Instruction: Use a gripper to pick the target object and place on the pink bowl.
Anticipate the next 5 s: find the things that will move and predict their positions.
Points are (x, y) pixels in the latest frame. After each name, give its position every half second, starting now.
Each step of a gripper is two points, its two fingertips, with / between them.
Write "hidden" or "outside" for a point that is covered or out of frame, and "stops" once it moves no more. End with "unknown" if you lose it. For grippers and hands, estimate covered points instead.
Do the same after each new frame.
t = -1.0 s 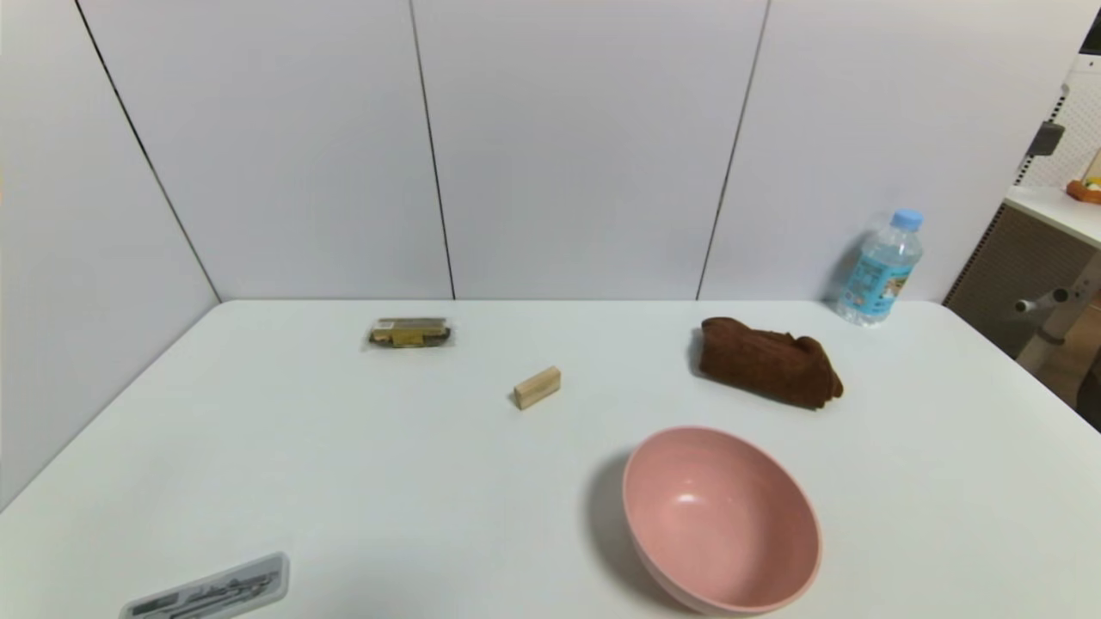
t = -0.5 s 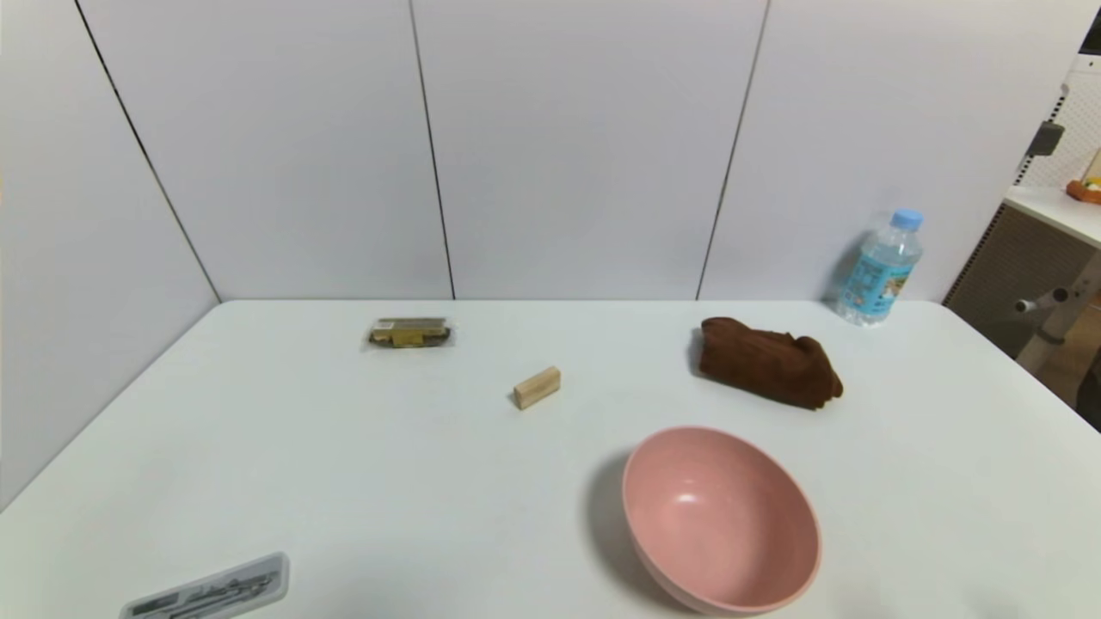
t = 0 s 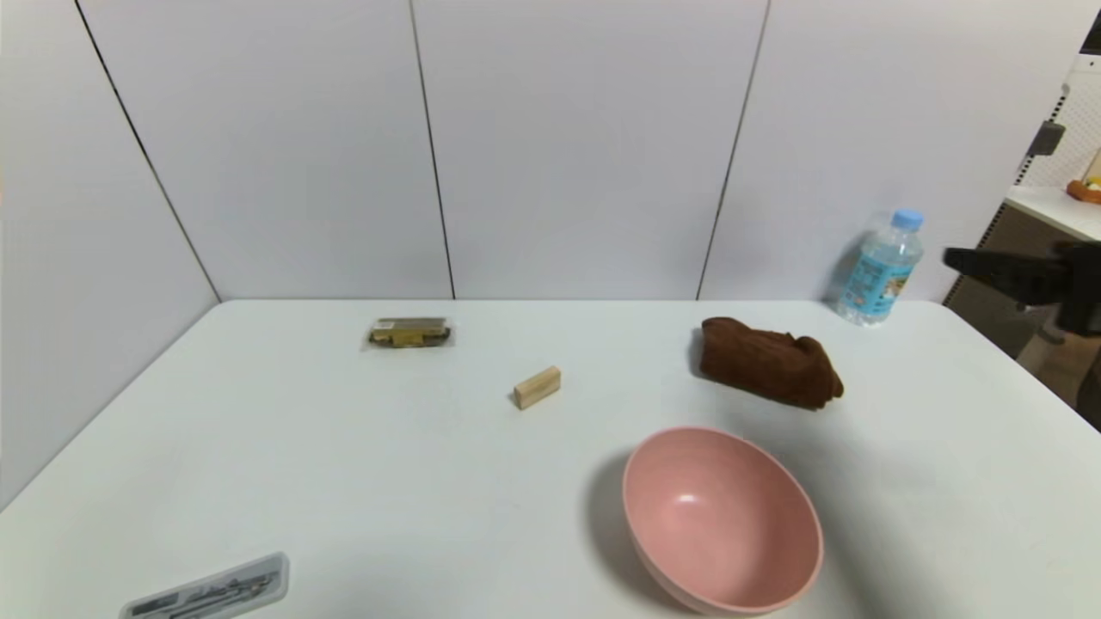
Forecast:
brown folded towel: (767, 363) (767, 363) (767, 363) (767, 363) (767, 363) (767, 363) (769, 363) (776, 361) (806, 326) (834, 354) (796, 430)
robot's right gripper: (950, 246)/(1066, 236) (771, 281)/(837, 254) (747, 334)/(788, 298) (747, 351)/(777, 311) (758, 351)/(784, 311) (755, 373)/(779, 333) (755, 380)/(773, 348) (768, 364)/(772, 357) (794, 328)/(798, 321) (833, 358)/(835, 348) (795, 433)/(794, 416)

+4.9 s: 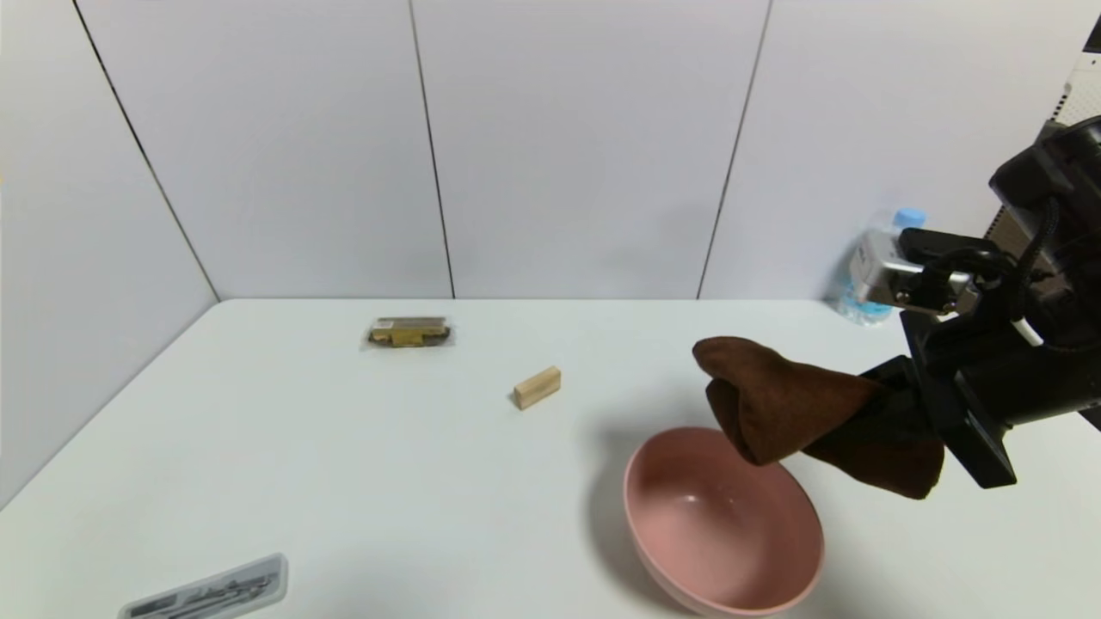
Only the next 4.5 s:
brown folded towel: (815, 416) (743, 469) (730, 485) (722, 498) stops
robot's right gripper: (810, 419)/(810, 404) (739, 473)/(737, 455) (718, 506)/(716, 459) (724, 506)/(724, 422) (769, 465)/(778, 367) (918, 437)/(988, 369) (1064, 514)/outside outside outside outside

